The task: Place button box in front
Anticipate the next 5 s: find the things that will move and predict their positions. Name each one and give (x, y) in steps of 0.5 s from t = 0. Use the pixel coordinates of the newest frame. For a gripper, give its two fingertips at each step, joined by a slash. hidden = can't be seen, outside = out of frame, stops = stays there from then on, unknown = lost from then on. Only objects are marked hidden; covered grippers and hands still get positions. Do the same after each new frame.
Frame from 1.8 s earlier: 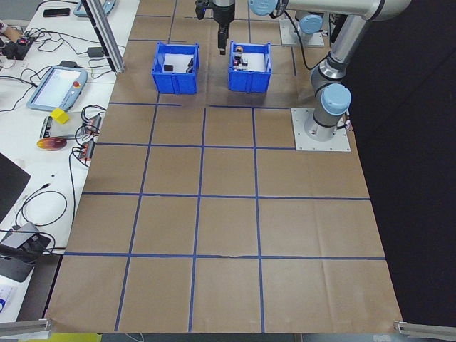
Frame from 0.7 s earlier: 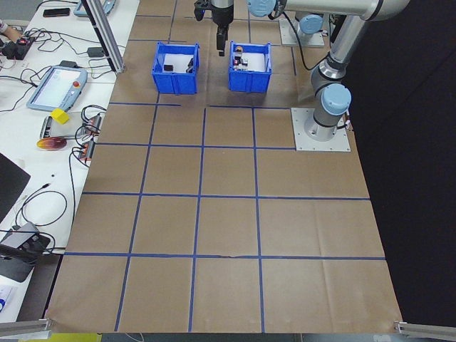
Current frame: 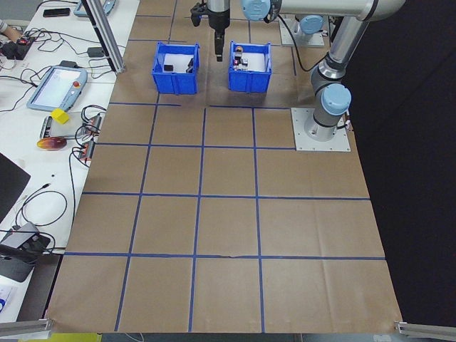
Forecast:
blue bin with few black parts: (175, 68) (175, 68) (175, 68) (175, 68) (175, 68) (175, 68) (175, 68) (171, 65) (169, 55) (171, 35) (173, 15)
blue bin with colored buttons: (249, 67) (249, 67) (249, 67) (249, 67) (249, 67) (249, 67) (249, 67) (249, 67) (247, 66) (240, 63) (233, 61)
left gripper: outside outside (183, 14)/(200, 17) (186, 33)/(204, 36) (188, 53)/(208, 54) (189, 61)/(208, 62) (189, 63)/(204, 64) (187, 58)/(196, 58) (186, 55)/(190, 55) outside outside
right gripper: (219, 55)/(219, 61) (236, 52)/(250, 59) (250, 52)/(271, 57) (256, 56)/(278, 59) (263, 59)/(284, 60) (263, 61)/(283, 61) (259, 62)/(279, 63) (258, 64)/(275, 65) (256, 65)/(270, 66) (253, 64)/(263, 65) (250, 63)/(256, 64)

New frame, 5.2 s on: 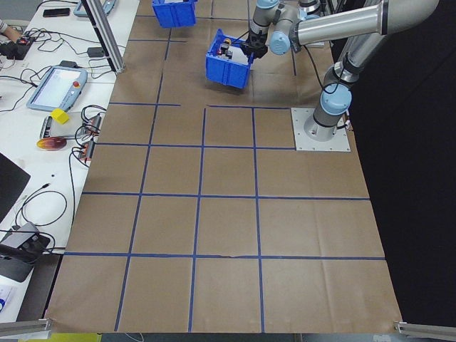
blue bin with few black parts: (174, 7) (187, 5) (200, 4) (206, 3) (212, 3) (218, 2) (220, 3) (224, 9) (230, 23) (233, 31) (236, 38)
blue bin with colored buttons: (230, 60) (202, 59) (176, 58) (175, 58) (174, 58) (174, 59) (177, 63) stops
left gripper: outside outside outside outside outside outside outside outside (247, 16)/(251, 16) (249, 22)/(254, 22) (253, 29)/(257, 29)
right gripper: (249, 63)/(254, 63) (221, 62)/(226, 63) (196, 60)/(200, 62) (194, 59)/(198, 60) (192, 58)/(197, 59) (191, 56)/(195, 57) (187, 56)/(199, 58) (192, 52)/(208, 56) (207, 45)/(226, 51) (223, 44)/(236, 50) (239, 44)/(244, 50)

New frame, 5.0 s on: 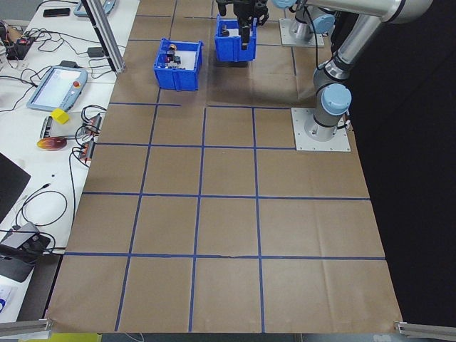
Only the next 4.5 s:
blue bin with few black parts: (236, 38) (238, 48) (240, 54) (242, 57) stops
left gripper: (253, 30)/(257, 30) (256, 40)/(260, 40) (255, 45)/(262, 45) (253, 47)/(263, 47) (252, 38)/(261, 39) (250, 26)/(258, 28) outside outside outside outside
right gripper: (241, 44)/(244, 50) (245, 53)/(244, 59) (239, 53)/(238, 60) (228, 49)/(228, 56) (225, 49)/(225, 55) stops

